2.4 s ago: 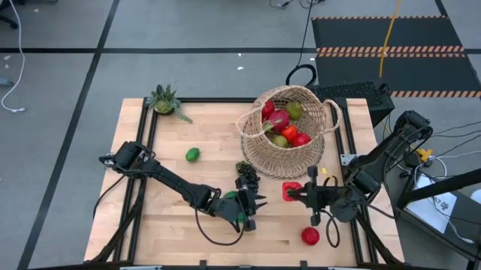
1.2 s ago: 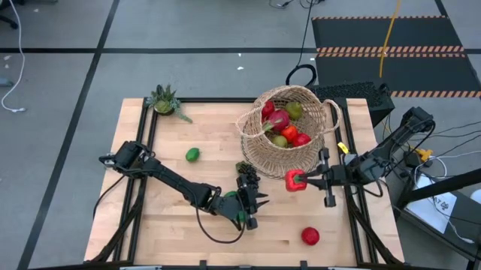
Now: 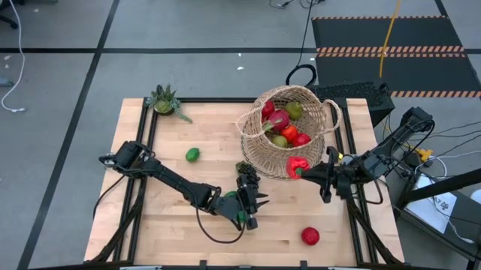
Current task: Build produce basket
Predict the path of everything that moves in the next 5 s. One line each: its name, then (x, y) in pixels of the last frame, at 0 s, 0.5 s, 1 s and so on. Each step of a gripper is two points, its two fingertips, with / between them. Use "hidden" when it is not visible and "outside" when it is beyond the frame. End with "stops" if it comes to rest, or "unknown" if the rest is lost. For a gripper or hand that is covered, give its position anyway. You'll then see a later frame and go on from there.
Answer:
red bell pepper: (298, 167) (298, 166) (298, 165) (298, 167) (297, 173) (296, 173) (296, 171) (297, 152) (293, 127) (292, 108) (295, 106)
robot's right gripper: (301, 177)/(302, 175) (301, 177)/(301, 176) (301, 177)/(301, 176) (301, 177)/(301, 176) (302, 176)/(302, 174) (301, 170)/(301, 169) (301, 169)/(301, 168) (306, 147)/(307, 146) (294, 121)/(295, 119) (288, 105)/(289, 104) (290, 102)/(291, 101)

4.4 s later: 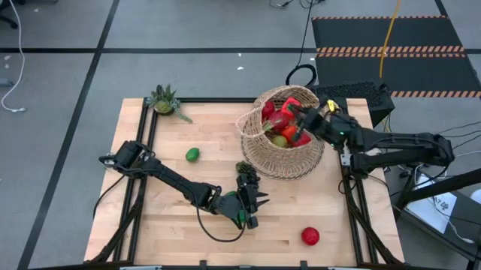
red bell pepper: (292, 109) (295, 106) (297, 106) (301, 120) stops
red pomegranate: (310, 236) (310, 236) (310, 236) (310, 236) (310, 236) (310, 236) (310, 236) (310, 236) (307, 234) (301, 232) (294, 230)
robot's left gripper: (268, 195)/(269, 200) (268, 195)/(269, 200) (267, 195)/(268, 200) (267, 195)/(268, 200) (267, 195)/(268, 200) (268, 199)/(269, 204) (272, 215)/(273, 221) (284, 232)/(283, 250) (294, 240)/(294, 262) (294, 223)/(295, 243) (290, 213)/(291, 235)
robot's right gripper: (288, 106)/(289, 105) (290, 102)/(291, 101) (291, 102)/(292, 101) (290, 105)/(295, 99) (290, 126)/(295, 117) (295, 176)/(294, 166) (311, 220)/(307, 210) (325, 250)/(321, 239) (322, 248)/(320, 241) (307, 236)/(306, 231) (300, 228)/(299, 224)

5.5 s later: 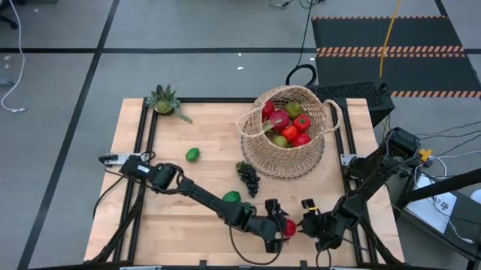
red pomegranate: (287, 228) (287, 228) (287, 228) (287, 229) (292, 227) (290, 209) (291, 199) (293, 195) (294, 194) stops
robot's left gripper: (288, 215)/(289, 238) (287, 218)/(287, 241) (287, 218)/(287, 240) (287, 221)/(287, 237) (293, 219)/(290, 237) (293, 199)/(288, 218) (296, 191)/(287, 204) (298, 191)/(287, 198) (301, 192)/(289, 194) (303, 190)/(292, 195) (302, 186)/(293, 198)
robot's right gripper: (298, 231)/(297, 227) (298, 231)/(297, 227) (298, 231)/(297, 227) (303, 235)/(301, 231) (308, 228)/(307, 224) (304, 220)/(303, 215) stops

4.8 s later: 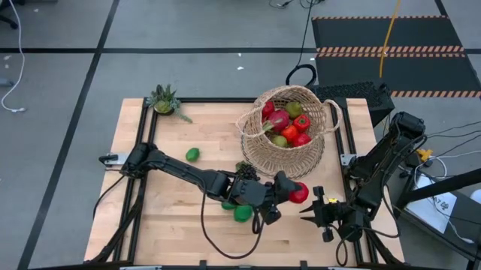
red pomegranate: (298, 193) (297, 193) (297, 193) (297, 193) (297, 193) (297, 185) (298, 170) (293, 153) (286, 136) (282, 127) (283, 129)
robot's left gripper: (302, 187)/(293, 196) (300, 183)/(295, 200) (297, 181)/(298, 203) (294, 182)/(301, 202) (293, 187)/(303, 199) (295, 175)/(303, 193) (296, 159)/(302, 178) (289, 132)/(296, 149) (284, 110)/(290, 126) (282, 109)/(289, 127) (252, 137)/(256, 155)

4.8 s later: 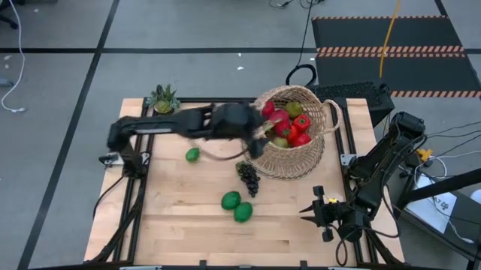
large green lime: (231, 200) (231, 200) (231, 200) (231, 200) (231, 200) (231, 200) (232, 198) (232, 198) (232, 198) (236, 197) (242, 198)
robot's left gripper: (269, 119)/(275, 137) (233, 160)/(237, 178) (222, 179)/(226, 194) (223, 198)/(226, 215) (223, 193)/(226, 213) (227, 191)/(231, 210) (227, 189)/(232, 208) (228, 189)/(232, 208) (228, 192)/(231, 207) (233, 187)/(235, 203) (242, 192)/(241, 210)
robot's right gripper: (301, 217)/(300, 213) (300, 218)/(300, 214) (299, 217)/(299, 212) (299, 216)/(298, 212) (299, 216)/(298, 212) (299, 216)/(298, 212) (299, 216)/(298, 212) (299, 216)/(298, 212) (299, 216)/(298, 212) (293, 220)/(292, 215) (284, 218)/(283, 213)

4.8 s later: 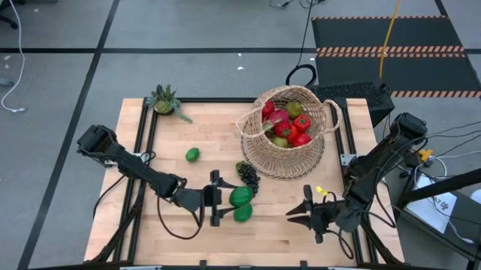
large green lime: (240, 197) (245, 199) (247, 201) (246, 202) (246, 204) (246, 205) (250, 208) (255, 207) (266, 185) (277, 167) (282, 168)
robot's left gripper: (238, 189)/(239, 207) (246, 194)/(243, 213) (247, 193)/(244, 212) (246, 194)/(243, 212) (246, 194)/(243, 212) (245, 197)/(242, 215) (246, 194)/(243, 216) (237, 187)/(237, 208) (231, 188)/(234, 208) stops
robot's right gripper: (288, 220)/(287, 215) (278, 219)/(275, 206) (262, 212)/(259, 194) (256, 211)/(251, 193) (250, 215)/(244, 198) (245, 215)/(240, 201) (247, 219)/(242, 205) (253, 217)/(249, 202) (258, 203)/(256, 187) (271, 171)/(277, 153) (281, 173)/(284, 154)

